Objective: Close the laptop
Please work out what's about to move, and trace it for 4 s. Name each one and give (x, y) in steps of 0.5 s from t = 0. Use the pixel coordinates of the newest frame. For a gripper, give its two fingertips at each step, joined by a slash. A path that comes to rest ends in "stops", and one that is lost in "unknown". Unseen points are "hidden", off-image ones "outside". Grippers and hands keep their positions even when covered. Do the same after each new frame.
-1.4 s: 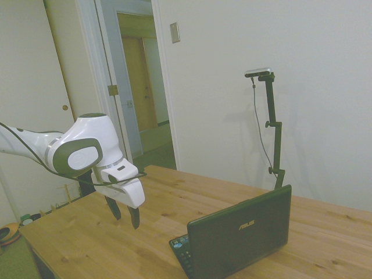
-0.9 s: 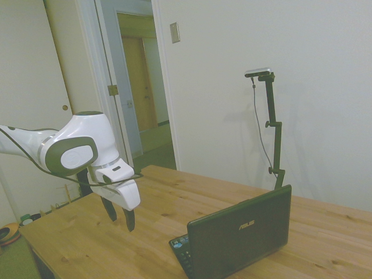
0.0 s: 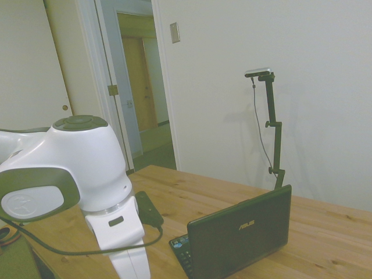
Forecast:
black ASUS laptop: (234, 235) (234, 235) (234, 235) (234, 235) (234, 235) (233, 234) (229, 232) (226, 237) (225, 245)
gripper: outside/(132, 265) outside/(173, 278) outside (316, 276)/(276, 244) (299, 236)/(265, 215) (277, 227)/(258, 215) (249, 211)/(245, 208) (233, 213)/(233, 213) (231, 235)/(231, 235)

